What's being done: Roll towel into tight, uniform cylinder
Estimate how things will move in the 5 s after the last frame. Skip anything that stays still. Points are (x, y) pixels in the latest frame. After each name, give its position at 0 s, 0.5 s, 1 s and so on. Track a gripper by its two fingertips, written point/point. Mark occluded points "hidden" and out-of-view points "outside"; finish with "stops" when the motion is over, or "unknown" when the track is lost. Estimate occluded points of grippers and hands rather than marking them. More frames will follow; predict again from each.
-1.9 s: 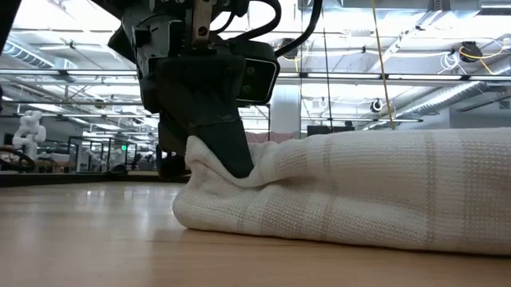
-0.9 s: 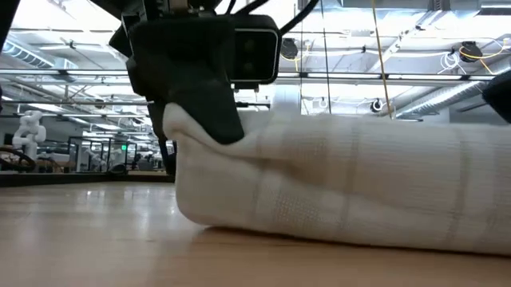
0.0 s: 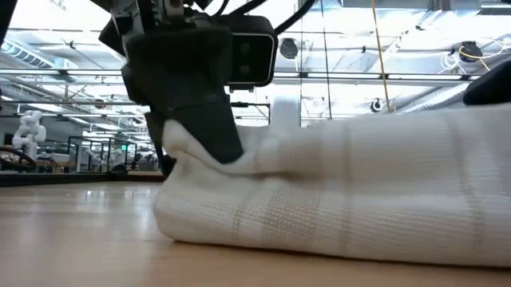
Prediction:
cream plaid towel: (355, 190) (351, 185) (343, 178) (339, 175) (339, 175) (339, 175) (336, 171) (331, 159) (325, 139) (304, 147) (315, 186)
robot's left gripper: (228, 168)/(228, 158) (244, 169)/(243, 129) (268, 74)/outside (246, 83)/outside (254, 106)/(242, 64) (247, 117)/(216, 65) (235, 131)/(228, 124) (241, 103)/(241, 100) (234, 60)/(234, 53) (183, 78)/(182, 69) (212, 145)/(213, 141)

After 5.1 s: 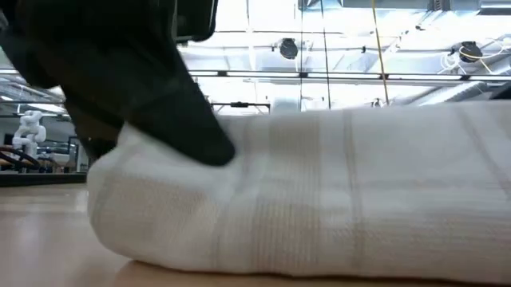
cream plaid towel: (319, 195) (327, 207) (330, 204) (330, 201) (346, 163) (375, 104) (342, 132) (309, 159) (275, 187) (283, 195) (286, 195)
robot's left gripper: (214, 166)/(215, 163) (204, 205)/(206, 203) (217, 198)/(219, 195) (225, 188)/(227, 185) (265, 39)/(266, 31) (277, 5)/(279, 1) outside (222, 18)/(222, 9) (191, 127)/(191, 121) (210, 142)/(212, 137) (213, 144)/(214, 139)

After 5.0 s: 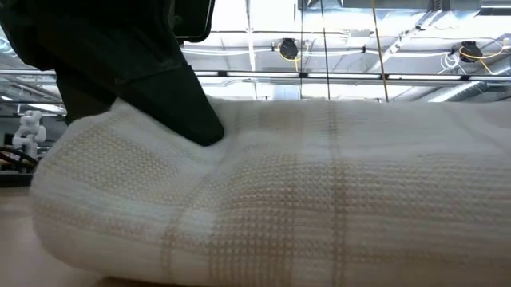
cream plaid towel: (286, 195) (281, 206) (277, 207) (274, 209) (272, 210) (273, 212) (275, 218) (271, 212) (279, 216) (289, 220) (293, 219)
robot's left gripper: (213, 144)/(214, 139) (195, 169)/(196, 165) (206, 174)/(213, 157) (221, 13)/outside (252, 158)/(252, 157) (231, 70)/(230, 64) (167, 169)/(164, 170) (149, 77)/(110, 56) (191, 126)/(87, 184) (187, 209)/outside (177, 223)/(105, 278)
robot's right gripper: outside outside (465, 194)/(464, 194) (467, 206)/(467, 206) (469, 207)/(469, 207) (477, 212)/(477, 212) (478, 212)/(477, 212) (478, 212)/(478, 212) (478, 212)/(478, 212) (478, 212)/(478, 212) outside

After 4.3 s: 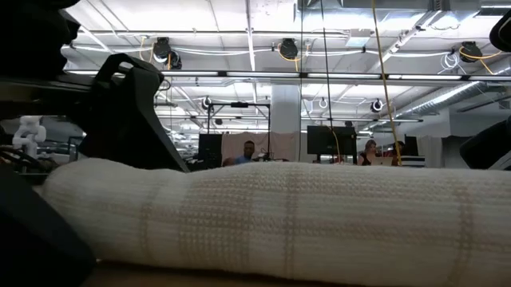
cream plaid towel: (287, 221) (291, 219) (295, 218) (299, 217) (307, 208) (309, 202) (305, 194) (318, 179) (345, 156) (355, 136) (371, 145)
robot's left gripper: (189, 205)/outside (178, 221)/(101, 279) (179, 225)/(110, 278) (183, 222)/(126, 269) (183, 223)/(145, 255) (184, 223)/(147, 250) (170, 230)/(141, 239) (184, 163)/(177, 156) (225, 169)/(225, 158) (247, 128)/(249, 114) (276, 117)/(280, 105)
robot's right gripper: (478, 213)/(477, 213) (498, 155)/(489, 158) outside outside outside outside outside outside outside outside outside

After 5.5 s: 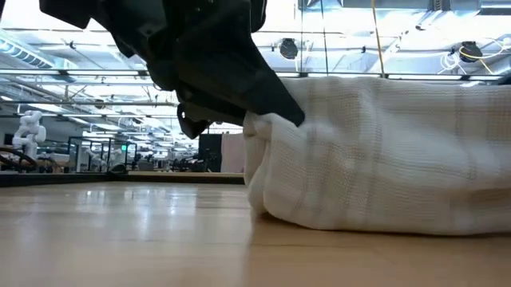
cream plaid towel: (383, 155) (371, 141) (363, 155) (342, 134) (339, 124) (350, 129) (368, 143) (371, 181) (373, 193) (376, 195) (378, 194)
robot's left gripper: (294, 127)/(298, 119) (264, 122)/(266, 107) (247, 152)/(251, 138) (227, 89)/(228, 87) (193, 55)/(193, 52) (230, 69)/(229, 65) (253, 93)/(253, 88) (248, 167)/(248, 161) (262, 196)/(264, 189) (265, 199)/(268, 192) (271, 197)/(274, 190)
robot's right gripper: outside outside outside (408, 73)/(409, 81) (436, 64)/(436, 72) outside outside outside outside outside outside

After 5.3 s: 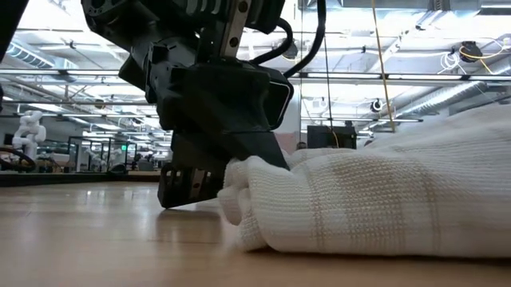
cream plaid towel: (379, 193) (379, 195) (379, 195) (379, 199) (379, 188) (375, 188) (369, 188) (368, 186) (368, 185) (365, 183) (358, 174)
robot's left gripper: (274, 196)/(277, 189) (275, 195)/(278, 189) (275, 195)/(278, 189) (276, 194)/(279, 187) (255, 162)/(274, 113) outside (298, 83)/(293, 13) (298, 166)/(305, 179) (282, 198)/(282, 209) (278, 215)/(277, 207) (256, 164)/(258, 135)

